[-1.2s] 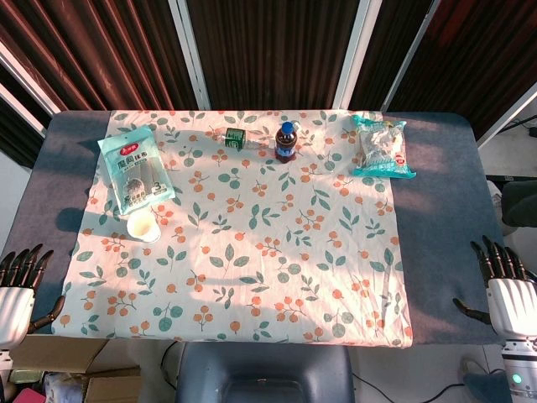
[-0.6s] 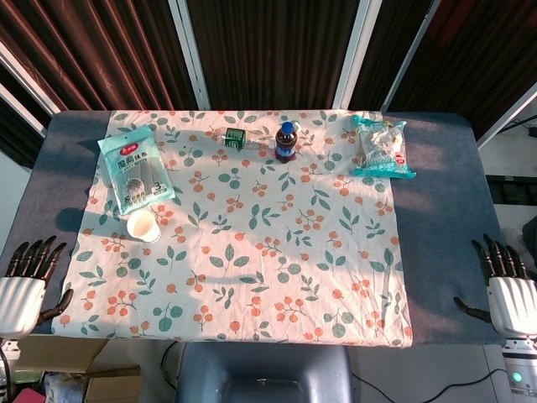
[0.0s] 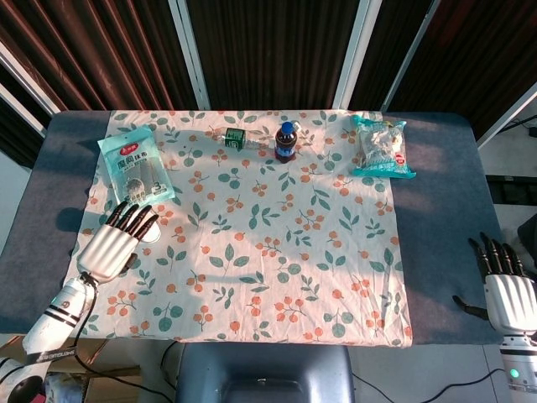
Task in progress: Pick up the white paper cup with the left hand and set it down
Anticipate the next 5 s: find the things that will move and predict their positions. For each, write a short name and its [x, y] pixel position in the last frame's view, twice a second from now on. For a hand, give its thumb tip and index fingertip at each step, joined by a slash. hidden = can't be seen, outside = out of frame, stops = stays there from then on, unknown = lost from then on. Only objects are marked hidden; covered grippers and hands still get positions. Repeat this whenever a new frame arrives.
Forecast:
white paper cup: [143, 226] hidden hidden hidden [181, 235] [193, 243] [202, 253] [189, 256] [178, 260] stops
left hand: [136, 254]/[158, 216] [153, 244]/[173, 214] [154, 237]/[166, 215] [154, 234]/[163, 217] [167, 241]/[178, 219] [188, 254]/[199, 225] [199, 263]/[209, 231] [186, 267]/[199, 232] [176, 273]/[192, 236] [189, 259]/[198, 237] [196, 244]/[196, 237]

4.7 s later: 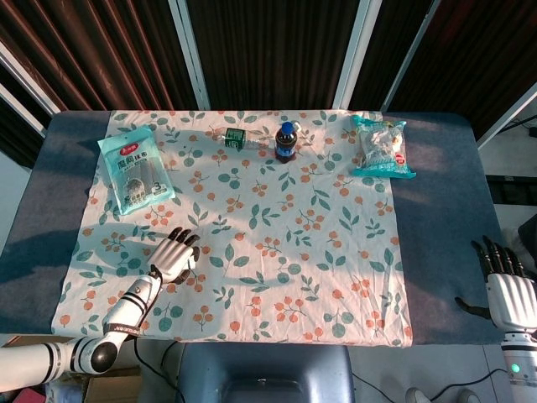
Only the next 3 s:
white paper cup: [178, 260] [179, 254] [193, 241] [183, 231] [180, 236] stops
left hand: [196, 249]/[199, 238] [196, 241]/[194, 236] [204, 247]/[208, 230] [192, 236]/[195, 215] [193, 243]/[191, 212] [182, 246]/[179, 208] [164, 243]/[164, 203]

